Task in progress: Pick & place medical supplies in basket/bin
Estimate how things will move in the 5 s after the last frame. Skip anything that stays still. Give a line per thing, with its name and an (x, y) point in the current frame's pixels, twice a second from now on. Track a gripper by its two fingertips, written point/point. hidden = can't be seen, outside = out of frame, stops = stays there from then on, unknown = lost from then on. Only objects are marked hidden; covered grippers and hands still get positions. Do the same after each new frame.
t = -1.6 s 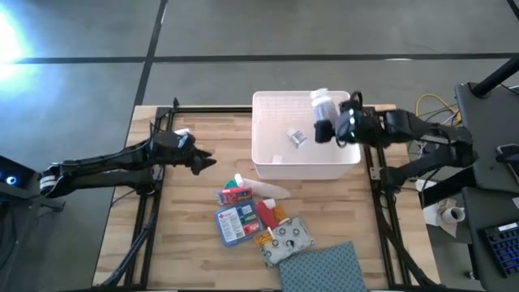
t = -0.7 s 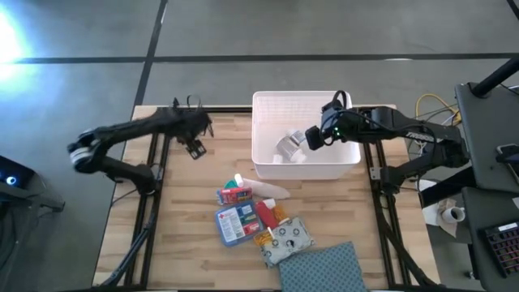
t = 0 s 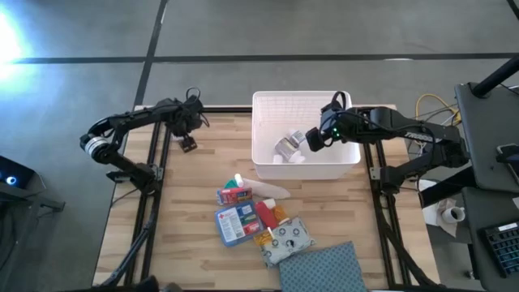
small white roll: (180, 135) (202, 124) (224, 112) (246, 101) (261, 128) (277, 154) (276, 153) (273, 157) (271, 161) stops
red bandage box: (234, 195) (234, 195) (234, 195) (234, 195) (234, 195) (234, 195) (234, 195) (235, 195) (235, 195) (229, 194) (232, 159)
robot's left gripper: (181, 131)/(186, 142) (183, 136)/(187, 144) (199, 120)/(202, 125) (251, 103)/(253, 110) (276, 115)/(280, 128) (240, 128)/(242, 144) (219, 160)/(222, 172) (224, 175)/(226, 188) (229, 187)/(230, 200) (224, 191)/(224, 192) (215, 163)/(215, 163)

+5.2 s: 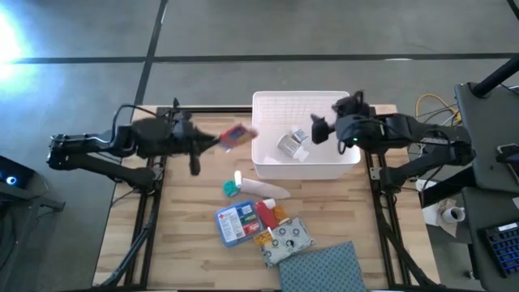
large white pill bottle: (294, 147) (294, 147) (289, 151) (286, 155) stops
red bandage box: (237, 136) (292, 118) (293, 134) (276, 135) stops
labelled orange pill bottle: (264, 238) (264, 238) (264, 238) (264, 238) (264, 238) (264, 238) (264, 238) (262, 238) (262, 236) (257, 208) (264, 177)
robot's left gripper: (222, 138)/(222, 138) (276, 117)/(276, 117) (287, 109)/(289, 118) (248, 115)/(250, 128) (218, 144)/(222, 153) (212, 164)/(215, 172) (212, 172)/(214, 181) stops
robot's right gripper: (312, 115)/(331, 107) (318, 109)/(338, 100) (326, 121)/(346, 113) (318, 148)/(335, 137) (307, 197)/(319, 183) (294, 223)/(305, 208) (284, 246)/(279, 225) (268, 250)/(261, 229) (267, 247)/(263, 233) (268, 223)/(267, 212) (274, 130)/(283, 121)

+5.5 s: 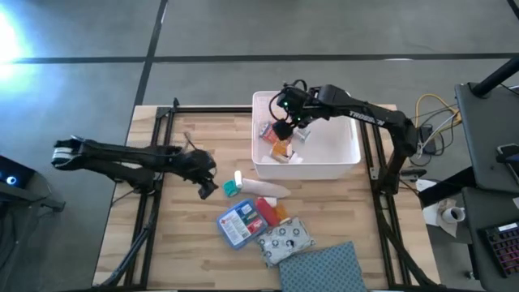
green tape roll: (230, 188) (230, 188) (232, 188) (234, 187) (234, 187) (234, 187) (234, 187) (238, 184) (241, 182) hidden (286, 123)
robot's left gripper: (214, 178)/(218, 187) (223, 179)/(223, 190) (231, 173)/(226, 183) (222, 172)/(220, 184) (228, 177)/(231, 188) (232, 182)/(226, 193) (236, 186)/(228, 195) (242, 182)/(235, 190) (242, 178)/(240, 181) (237, 154)/(237, 158) (281, 121)/(282, 128)
robot's right gripper: (282, 130)/(295, 123) (300, 128)/(313, 110) (309, 124)/(323, 106) (309, 132)/(323, 114) (302, 135)/(316, 118) (302, 135)/(316, 119) (302, 134)/(316, 119) (301, 135)/(316, 120) (301, 135)/(316, 120) (302, 135)/(316, 120) (317, 121)/(335, 108)

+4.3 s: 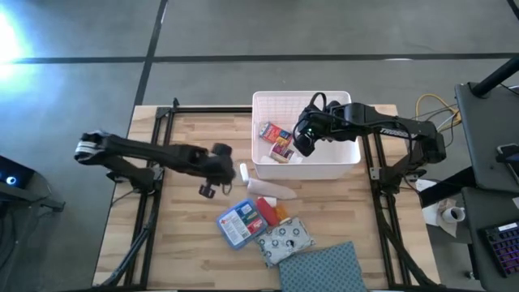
thin white gauze roll: (244, 172) (244, 172) (244, 172) (244, 172) (244, 172) hidden hidden (225, 144) (252, 132) (285, 135) (305, 148)
robot's left gripper: (228, 171)/(227, 175) (264, 127)/(265, 132) (278, 120)/(280, 133) (235, 131)/(241, 145) (241, 156)/(238, 170) (246, 166)/(241, 178) (243, 173)/(240, 179) (216, 172)/(216, 174) (239, 121)/(240, 122) (287, 130)/(289, 135) (271, 119)/(274, 135)
robot's right gripper: (301, 135)/(316, 120) (309, 125)/(325, 109) (324, 125)/(342, 112) (321, 131)/(338, 118) (317, 130)/(333, 116) (317, 129)/(334, 116) (316, 130)/(333, 118) (316, 130)/(333, 118) (316, 124)/(334, 113) (318, 126)/(336, 115) (320, 158)/(334, 143)

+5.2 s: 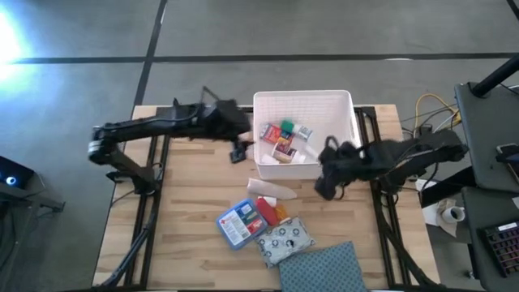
small labelled bottle: (302, 131) (302, 131) (302, 129) (302, 126) (302, 125) (302, 125) hidden (307, 120) stops
long beige bandage roll: (271, 189) (271, 189) (271, 189) (270, 190) (261, 178) (264, 145) (295, 114) hidden (311, 140) stops
robot's left gripper: (250, 124)/(253, 139) (206, 147)/(213, 156) (199, 150)/(205, 158) (197, 152)/(204, 160) (197, 152)/(203, 161) (199, 150)/(205, 158) (203, 155)/(209, 162) (208, 170)/(211, 177) (212, 176)/(217, 183) (215, 180)/(219, 189) (211, 179)/(214, 189)
robot's right gripper: (316, 180)/(327, 163) (298, 216)/(305, 197) (280, 203)/(287, 188) (275, 198)/(282, 185) (272, 196)/(274, 192) (279, 139)/(283, 135) (299, 126)/(308, 119) (297, 142)/(305, 128) (299, 183)/(307, 172) (287, 204)/(298, 198) (282, 207)/(293, 203)

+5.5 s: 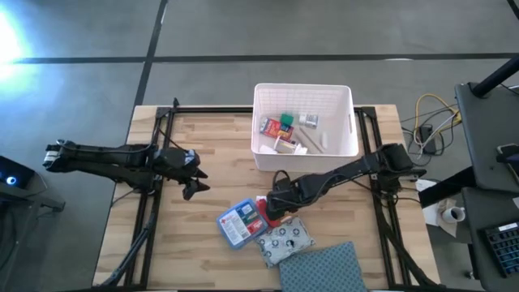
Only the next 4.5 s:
thin white gauze roll: (324, 140) (324, 140) (324, 140) hidden (324, 140) hidden hidden (328, 138) (331, 138) (336, 139)
orange pill bottle: (281, 213) (281, 213) hidden (291, 124) (301, 146) hidden hidden (313, 149) stops
robot's left gripper: (208, 177)/(210, 187) (207, 178)/(209, 188) (206, 178)/(208, 188) (206, 176)/(209, 186) (205, 178)/(210, 184) (213, 181)/(218, 188) (228, 181)/(230, 193) (255, 177)/(255, 188) (267, 191)/(266, 200) (259, 201)/(259, 210)
robot's right gripper: (277, 211)/(288, 207) (275, 214)/(284, 209) (274, 201)/(279, 197) (285, 127)/(292, 125) (286, 118)/(299, 113) (284, 150)/(293, 138) (294, 164)/(303, 151) (294, 181)/(303, 169) (296, 188)/(305, 176) (299, 186)/(308, 173)

